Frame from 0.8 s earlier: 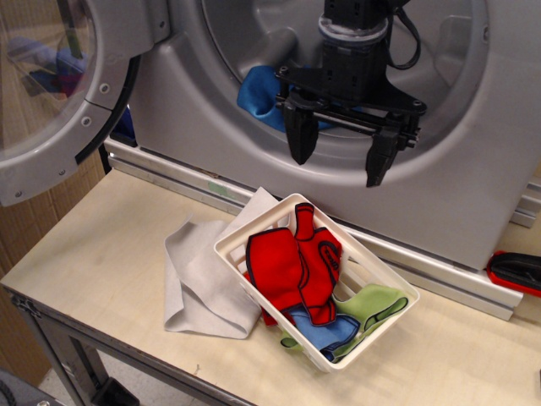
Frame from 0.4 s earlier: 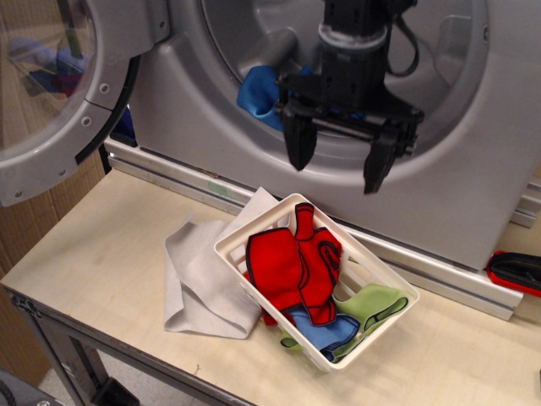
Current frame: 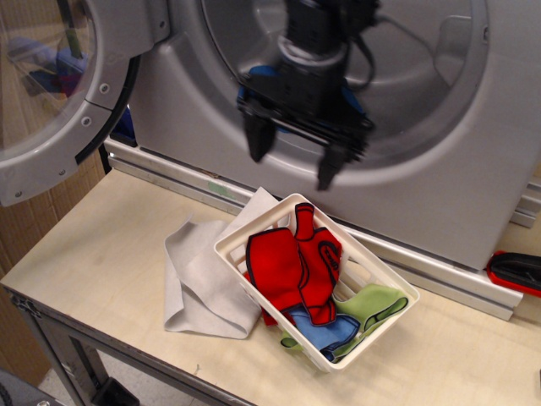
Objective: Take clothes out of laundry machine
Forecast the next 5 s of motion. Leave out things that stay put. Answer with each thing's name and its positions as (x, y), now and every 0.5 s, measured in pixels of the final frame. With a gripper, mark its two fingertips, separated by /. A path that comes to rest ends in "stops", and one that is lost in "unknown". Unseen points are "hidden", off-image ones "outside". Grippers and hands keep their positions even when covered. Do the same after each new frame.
bright blue cloth: (296, 101) (296, 101) (299, 103) (304, 104) (300, 100) (299, 125) (321, 192) (344, 260) (350, 270) (344, 273) (335, 278)
black robot gripper: (256, 162)/(322, 189) (244, 104)/(301, 138) (242, 79)/(290, 114) (252, 100)/(291, 128) (255, 110)/(273, 124) (254, 140)/(271, 152) (275, 215)/(291, 225) (295, 290)/(311, 298) (300, 303)/(315, 311) (286, 296)/(314, 307) (260, 268)/(317, 285)

